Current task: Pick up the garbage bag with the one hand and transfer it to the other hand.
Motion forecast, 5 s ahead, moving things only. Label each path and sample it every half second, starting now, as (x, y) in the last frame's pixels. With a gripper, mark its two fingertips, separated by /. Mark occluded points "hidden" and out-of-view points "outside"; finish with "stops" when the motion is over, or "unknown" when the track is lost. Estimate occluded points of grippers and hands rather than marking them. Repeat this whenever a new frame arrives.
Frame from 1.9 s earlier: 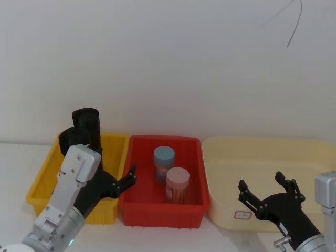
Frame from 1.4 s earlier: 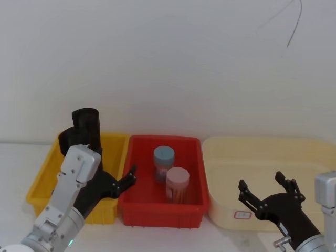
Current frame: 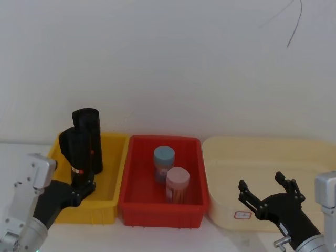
black garbage bag roll: (78, 160) (78, 160) (78, 160) (78, 160) (78, 160) (78, 160) (77, 157) (85, 148) (108, 134) (145, 133) (186, 138)
robot's left gripper: (59, 162)/(94, 175) (65, 160)/(99, 171) (66, 155)/(99, 165) (65, 150)/(99, 159) (69, 144)/(101, 154) (68, 141)/(97, 149) (71, 141)/(89, 146) (76, 130)/(93, 135) (103, 115)/(120, 122) (143, 113)/(159, 122) (188, 118)/(203, 129)

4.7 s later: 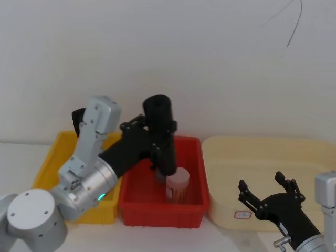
black garbage bag roll: (161, 134) (203, 141) (218, 142) (218, 140) stops
robot's left gripper: (160, 114)/(176, 124) (204, 120)/(219, 132) (219, 120)/(234, 133) stops
robot's right gripper: (241, 182)/(276, 173) (241, 182)/(276, 173) (241, 182)/(276, 173) (241, 182)/(276, 173) (229, 185)/(263, 171) (205, 186)/(238, 165) (199, 178)/(232, 156) (200, 172)/(232, 151) (197, 169)/(229, 148) (203, 165)/(233, 147) (207, 163)/(225, 152)

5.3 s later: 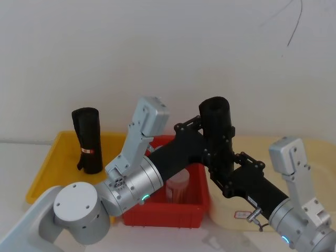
black garbage bag roll: (218, 138) (236, 133) (254, 129) (280, 135) (267, 172) (258, 181) stops
robot's left gripper: (219, 118)/(234, 131) (214, 114)/(239, 136) (212, 112)/(241, 138) (212, 112)/(241, 138) (212, 112)/(241, 138) (212, 112)/(241, 138) (197, 111)/(227, 136) (157, 104)/(189, 126) (104, 99)/(140, 118) (69, 98)/(107, 116) (58, 97)/(98, 115)
robot's right gripper: (209, 161)/(225, 151) (216, 153)/(232, 144) (239, 149)/(256, 143) (269, 155)/(286, 152) (279, 161)/(308, 157) (278, 150)/(315, 143) (257, 151)/(292, 141) (231, 163)/(264, 149) (216, 167)/(248, 152) (188, 177)/(218, 159) (171, 181)/(199, 162)

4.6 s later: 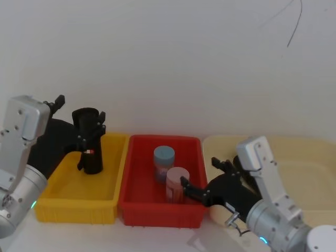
pink-lidded toothpick jar: (177, 186) (177, 186) (177, 186) (177, 186) (177, 186) (177, 186) (177, 174) (199, 145) (221, 154) (239, 169) (240, 170)
robot's left gripper: (66, 97)/(105, 116) (57, 97)/(97, 115) (55, 97)/(95, 115) stops
robot's right gripper: (182, 179)/(212, 160) (170, 180)/(198, 161) (167, 178)/(194, 160) (162, 178)/(188, 163) (160, 181)/(186, 165) (163, 180)/(182, 167) (164, 167)/(182, 155) (183, 134)/(203, 123) (215, 137)/(236, 129) (221, 165)/(245, 155) (220, 164)/(250, 151)

